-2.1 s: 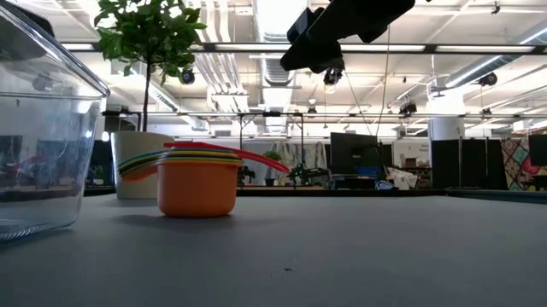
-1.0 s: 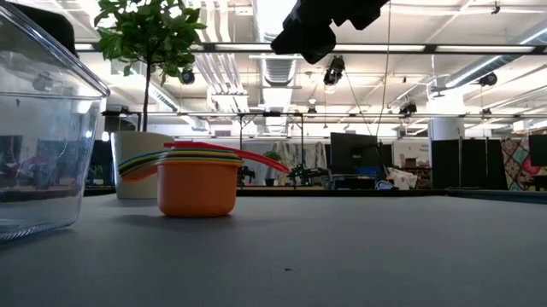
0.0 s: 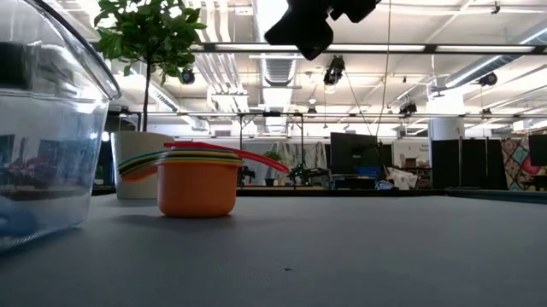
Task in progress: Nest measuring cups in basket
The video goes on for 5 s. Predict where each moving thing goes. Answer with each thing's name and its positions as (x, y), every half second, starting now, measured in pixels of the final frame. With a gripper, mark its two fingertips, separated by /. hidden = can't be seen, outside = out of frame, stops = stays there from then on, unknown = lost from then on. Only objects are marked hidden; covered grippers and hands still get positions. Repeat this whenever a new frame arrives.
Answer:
small blue measuring cup: (9, 218) (7, 104) (81, 15) (202, 96) (218, 136) (211, 153) stops
robot's left gripper: outside outside (15, 34)/(14, 34) (199, 104)/(199, 104) (198, 130)/(197, 130) (196, 138)/(186, 138) (191, 99)/(173, 94) (195, 62)/(185, 50) (203, 54)/(201, 41) (195, 80)/(193, 71) (194, 84)/(193, 76)
robot's right gripper: (289, 6)/(270, 37) outside/(261, 17) outside/(272, 17) outside/(321, 16) (357, 20)/(341, 38) (352, 31)/(337, 48) (344, 27)/(329, 44) (330, 18)/(316, 34) (295, 41)/(285, 53) (308, 31)/(292, 48) (316, 40)/(300, 58)

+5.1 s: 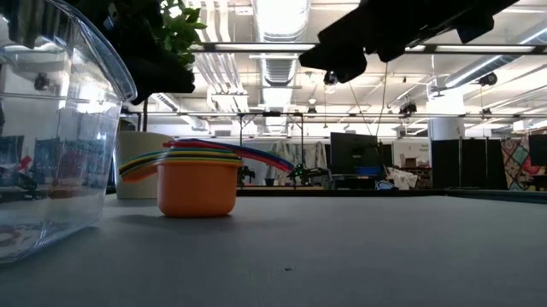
robot's left gripper: (194, 87)/(193, 79) (197, 108)/(197, 103) (185, 116)/(184, 112) (176, 130)/(176, 126) (174, 134)/(174, 132) (173, 135)/(173, 135) (167, 145)/(167, 145) (156, 168)/(156, 168) (154, 166)/(154, 166) (149, 158)/(149, 158) (130, 137)/(130, 137)
robot's right gripper: (317, 40)/(300, 59) (305, 43)/(292, 57) (294, 55)/(288, 62) (292, 57)/(289, 60) (293, 66)/(293, 66) (292, 64)/(292, 64) (272, 100)/(272, 100) (261, 148)/(261, 148) (265, 148)/(265, 148) (278, 169)/(278, 169) (269, 165)/(269, 165)

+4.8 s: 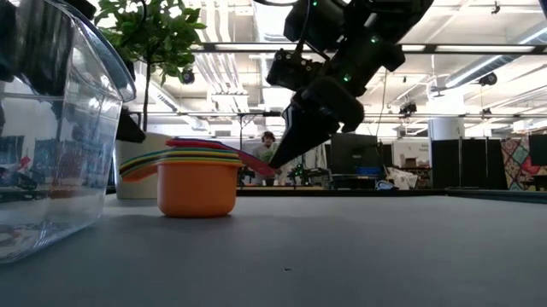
robot's left gripper: (144, 140)/(144, 140) (108, 146)/(108, 146) (108, 182)/(108, 182) (117, 186)/(117, 186) (124, 186)/(124, 186) (126, 185)/(126, 185) (130, 184)/(130, 184) (136, 182)/(136, 182) (149, 172)/(149, 172) (144, 171)/(144, 171) (141, 147)/(141, 147)
robot's right gripper: (272, 167)/(272, 167) (270, 162)/(270, 162) (274, 166)/(274, 166) (270, 179)/(270, 179) (248, 154)/(248, 154) (248, 161)/(248, 161) (248, 180)/(248, 180) (216, 187)/(216, 187) (193, 177)/(193, 177) (202, 172)/(202, 172) (230, 145)/(230, 145)

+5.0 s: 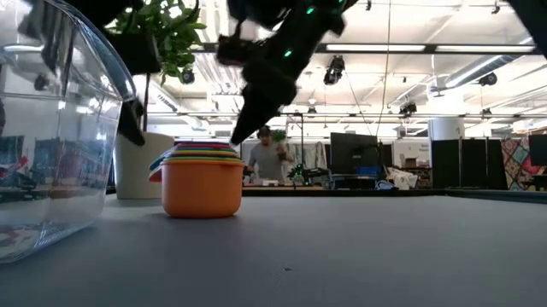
small blue measuring cup: (199, 153) (199, 152) (201, 150) (210, 155) (210, 156) (210, 156) (210, 156) (210, 156) (215, 156) (214, 153) (207, 148)
stack of colorful measuring cups with orange outer cup: (200, 181) (200, 180) (203, 178) (211, 178) (213, 179) (214, 179) (214, 179) (214, 179) (217, 178) (215, 175) (204, 168)
robot's left gripper: (141, 147)/(141, 147) (170, 138)/(157, 137) (187, 159)/(161, 160) (181, 148)/(155, 138) (186, 130)/(185, 118) (176, 144)/(184, 124) (167, 168)/(185, 155) (164, 186)/(184, 183) (170, 183)/(179, 181) (169, 173)/(174, 170) (160, 151)/(163, 148)
robot's right gripper: (230, 145)/(230, 145) (289, 110)/(289, 110) (309, 107)/(309, 107) (313, 125)/(313, 125) (318, 131)/(318, 131) (322, 136)/(322, 136) (323, 137)/(323, 137) (324, 139)/(324, 139) (325, 139)/(325, 139) (326, 138)/(326, 138) (328, 127)/(328, 127)

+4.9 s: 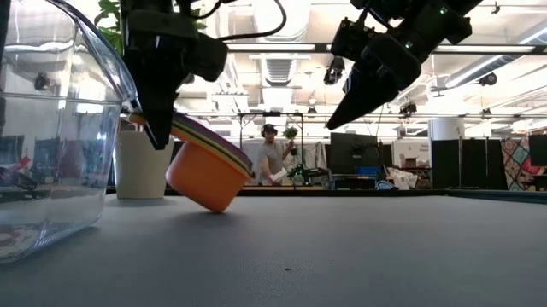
small blue measuring cup: (208, 147) (202, 151) (197, 155) (194, 154) (198, 144) (183, 82) (118, 21) (55, 7) (11, 8) (2, 46) (2, 92)
stack of colorful measuring cups with orange outer cup: (205, 167) (202, 172) (198, 176) (197, 175) (201, 165) (187, 106) (124, 48) (66, 39) (29, 48) (19, 93) (16, 147)
robot's left gripper: (161, 146)/(164, 142) (146, 175)/(147, 175) (144, 179)/(149, 180) (147, 179)/(150, 180) (155, 163)/(156, 163) (144, 119)/(145, 113) (70, 45)/(62, 26) outside outside outside outside

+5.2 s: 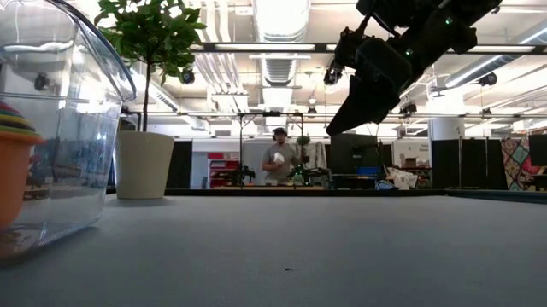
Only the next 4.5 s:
robot's left gripper: outside outside outside outside (136, 8)/(136, 8) outside (125, 20)/(125, 20) (137, 58)/(137, 58) (137, 78)/(137, 78) (137, 75)/(137, 75)
robot's right gripper: (327, 133)/(327, 133) (326, 132)/(326, 132) (321, 117)/(321, 117) (330, 55)/(330, 55) (380, 27)/(380, 27) (410, 10)/(410, 10) (428, 20)/(428, 20) (436, 66)/(436, 66) (435, 88)/(435, 88) (432, 97)/(432, 97)

